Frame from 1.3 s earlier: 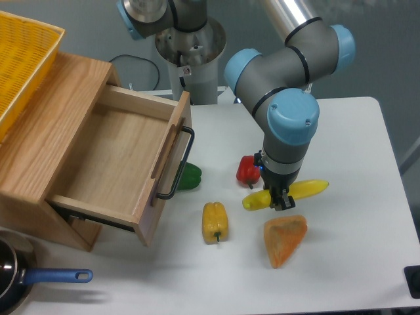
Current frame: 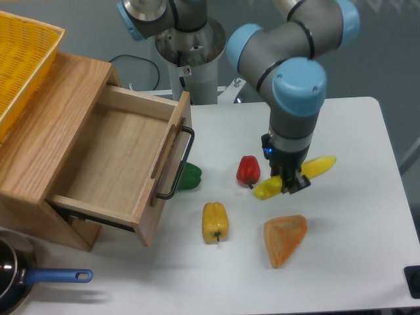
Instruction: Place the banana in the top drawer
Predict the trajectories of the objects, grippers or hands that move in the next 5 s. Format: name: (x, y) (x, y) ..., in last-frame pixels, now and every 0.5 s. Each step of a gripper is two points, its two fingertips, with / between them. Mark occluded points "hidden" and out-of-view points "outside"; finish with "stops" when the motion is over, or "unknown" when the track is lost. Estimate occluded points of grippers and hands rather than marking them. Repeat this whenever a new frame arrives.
yellow banana: (295, 178) (290, 152) (266, 137) (232, 131) (196, 127) (165, 123) (145, 125) (138, 129) (133, 134) (130, 138) (129, 140)
gripper: (285, 190)/(279, 181) (291, 159)/(282, 151) (262, 150)/(251, 144) (229, 144)/(217, 138) (190, 145)/(177, 139) (159, 138)/(146, 132) (141, 140)/(128, 134) (135, 145)/(122, 138) (130, 149)/(117, 142) (128, 153)/(115, 145) (127, 155)/(113, 147)

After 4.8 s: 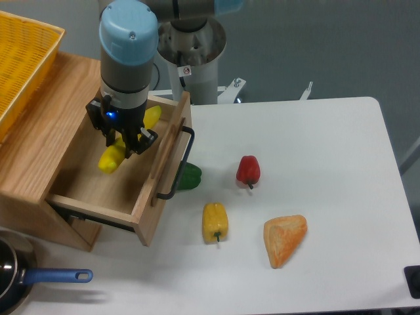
yellow banana: (129, 140) (129, 140) (129, 140) (129, 141) (129, 141) (130, 147) (133, 157) (135, 156) (141, 156) stops
gripper: (126, 155)/(113, 147) (126, 156)/(113, 148) (127, 155)/(114, 147) (127, 156)/(114, 148) (127, 156)/(113, 147) (129, 158)/(111, 146) (137, 159)/(111, 143) (155, 161)/(120, 138) (171, 155)/(137, 130) (193, 147)/(165, 119) (225, 140)/(203, 110)

